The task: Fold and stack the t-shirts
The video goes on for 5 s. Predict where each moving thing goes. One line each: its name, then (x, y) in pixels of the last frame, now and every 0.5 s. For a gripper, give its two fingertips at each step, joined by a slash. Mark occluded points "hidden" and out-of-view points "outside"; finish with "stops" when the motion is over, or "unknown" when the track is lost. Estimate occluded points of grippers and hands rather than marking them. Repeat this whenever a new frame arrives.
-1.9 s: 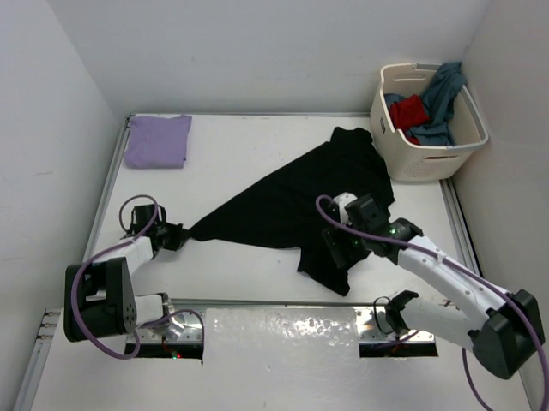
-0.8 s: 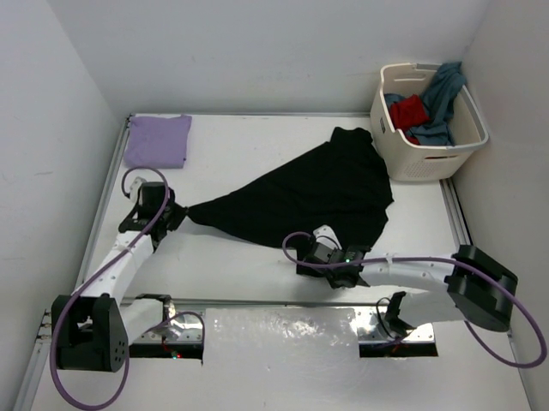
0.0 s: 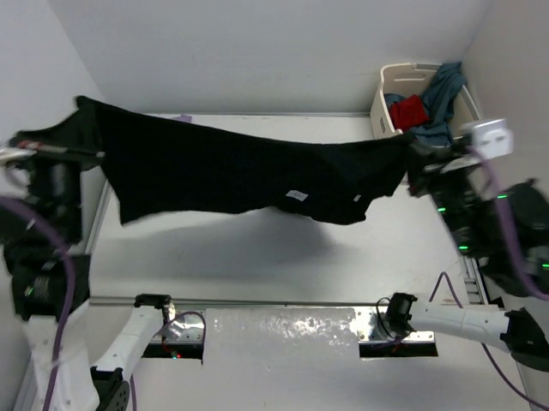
black t-shirt: (230, 171) (249, 223) (254, 229) (295, 221) (297, 221) (297, 220) (287, 193) (284, 185) stops
robot's left gripper: (89, 102)/(90, 101) outside (151, 118)/(152, 117) (181, 147)/(204, 132) (202, 173)/(226, 161) (214, 186)/(238, 175) (214, 149)/(237, 139) (216, 141)/(238, 132) (178, 171)/(203, 154) (175, 234)/(198, 214) (173, 236)/(196, 215)
robot's right gripper: (405, 138)/(407, 138) (478, 104)/(479, 103) (392, 89)/(393, 89) (338, 143)/(363, 132) (345, 165)/(375, 161) (348, 224)/(377, 221) (333, 207)/(360, 204) (325, 195)/(352, 186) (293, 253)/(317, 235) (301, 252)/(309, 248) (303, 256)/(304, 255)

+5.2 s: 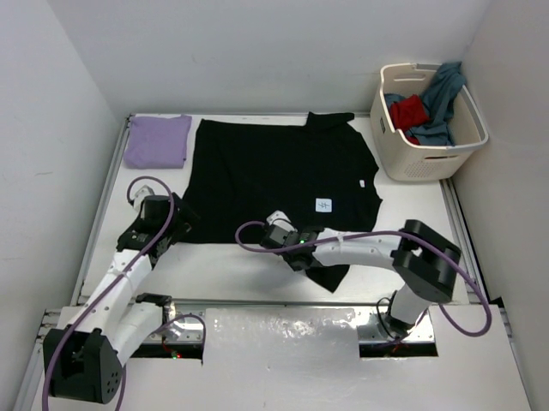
black t-shirt: (283, 187) (283, 187) (283, 188) (283, 188) (286, 200) (287, 200) (287, 190) (286, 181) (284, 176) stops
robot's left gripper: (173, 237)/(196, 216) (175, 242)/(198, 221) (173, 252)/(190, 233) (186, 238)/(187, 237) (182, 242)/(183, 241) (182, 233)/(183, 232) (182, 204)/(183, 203) (188, 177)/(189, 176) (198, 156)/(199, 155) (190, 159)/(212, 143) (196, 156)/(219, 140)
robot's right gripper: (300, 259)/(302, 256) (278, 272)/(300, 251) (325, 291)/(349, 277) (332, 286)/(334, 285) (358, 294)/(359, 293) (346, 274)/(346, 273) (352, 232)/(353, 232) (359, 207)/(359, 207) (361, 195)/(361, 195) (349, 184)/(360, 181) (343, 209)/(366, 205)

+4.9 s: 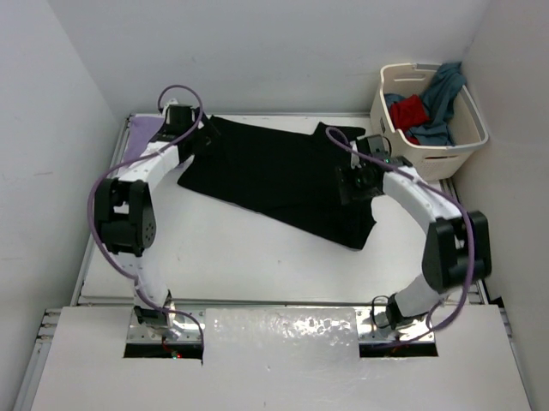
robot's left gripper: (193, 151)/(217, 135) (203, 179)/(226, 165) (204, 182)/(227, 169) stops
robot's right gripper: (344, 201)/(368, 196) (317, 230)/(341, 226) (320, 216)/(347, 210) (345, 208)/(367, 209) (355, 210)/(366, 210) (360, 204)/(360, 204) (362, 187)/(362, 187) (348, 189)/(371, 183) (298, 211)/(322, 202) (315, 227)/(340, 226) (329, 218)/(353, 221)

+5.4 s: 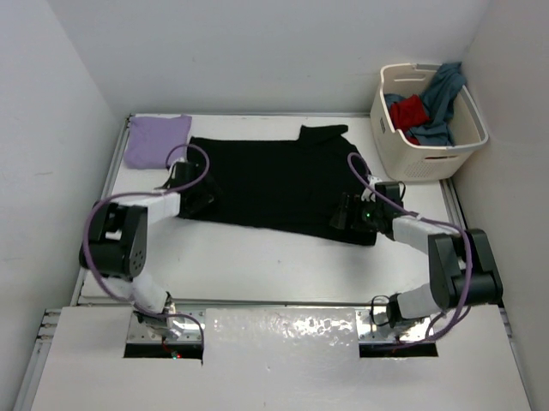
black t-shirt: (285, 185) (291, 209) (294, 224) (294, 224) (294, 224) (294, 224) (294, 224) (294, 224) (294, 227) (293, 232) (292, 239)
robot's left gripper: (196, 210)/(219, 195) (195, 255)/(216, 235) (182, 224)/(205, 203) (176, 180)/(200, 161) (186, 180)/(204, 169) (195, 179)/(196, 179) (197, 178)/(198, 178) (198, 178)/(199, 177) (196, 177)/(198, 177) (192, 186)/(193, 185) (190, 196)/(191, 195)
robot's right gripper: (332, 223)/(356, 225) (346, 258)/(372, 263) (352, 225)/(381, 227) (342, 171)/(372, 169) (340, 151)/(367, 150) (344, 155)/(368, 157) (346, 152)/(355, 155) (352, 153)/(353, 153) (361, 159)/(361, 160) (376, 191)/(377, 191) (370, 227)/(371, 227)

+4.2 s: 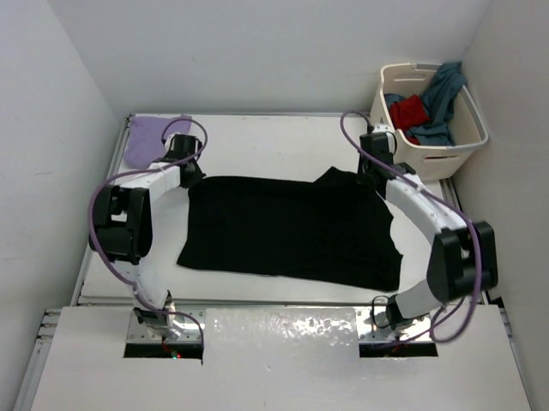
black t-shirt: (294, 229) (293, 236) (291, 243) (291, 246) (291, 246) (291, 246) (291, 244) (290, 234) (276, 220) (274, 218) (274, 215)
robot's left gripper: (195, 181)/(196, 180) (191, 190)/(192, 189) (189, 201)/(190, 200) (182, 211)/(193, 204) (172, 214)/(198, 196) (197, 218)/(222, 204) (200, 226)/(225, 213) (202, 227)/(226, 212) (217, 261)/(243, 249) (227, 242)/(254, 238) (234, 257)/(258, 256)
robot's right gripper: (368, 175)/(369, 175) (377, 206)/(378, 206) (366, 242)/(367, 242) (363, 261)/(366, 261) (346, 258)/(376, 256) (318, 264)/(340, 255) (322, 269)/(347, 264) (321, 248)/(348, 245) (303, 192)/(321, 178) (308, 184)/(326, 167) (299, 187)/(324, 180)

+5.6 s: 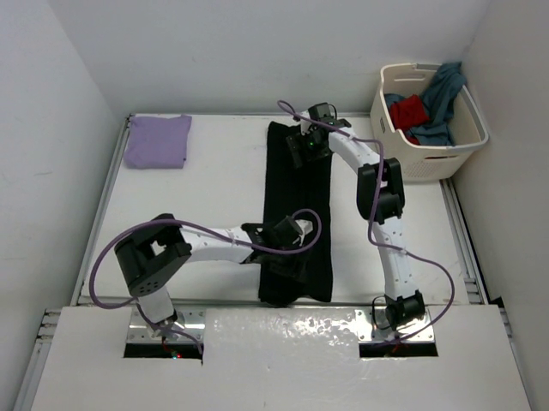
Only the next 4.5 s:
black t-shirt: (298, 214) (298, 214) (298, 214) (298, 214) (298, 213) (299, 210) (299, 207) (300, 196) (301, 184) (302, 174)
robot's left gripper: (291, 277)/(305, 282) (290, 260)/(315, 270) (235, 256)/(264, 254) (252, 291)/(271, 292) (262, 296)/(269, 296) (270, 296)/(271, 296) (282, 273)/(283, 273) (287, 210)/(289, 210) (280, 179)/(281, 179) (278, 170)/(280, 170)
robot's right gripper: (297, 166)/(319, 157) (301, 143)/(324, 130) (314, 217)/(341, 208) (321, 279)/(345, 277) (314, 298)/(334, 299) (325, 297)/(326, 297) (322, 279)/(323, 279) (323, 226)/(324, 226) (329, 192)/(330, 192) (324, 176)/(324, 176)

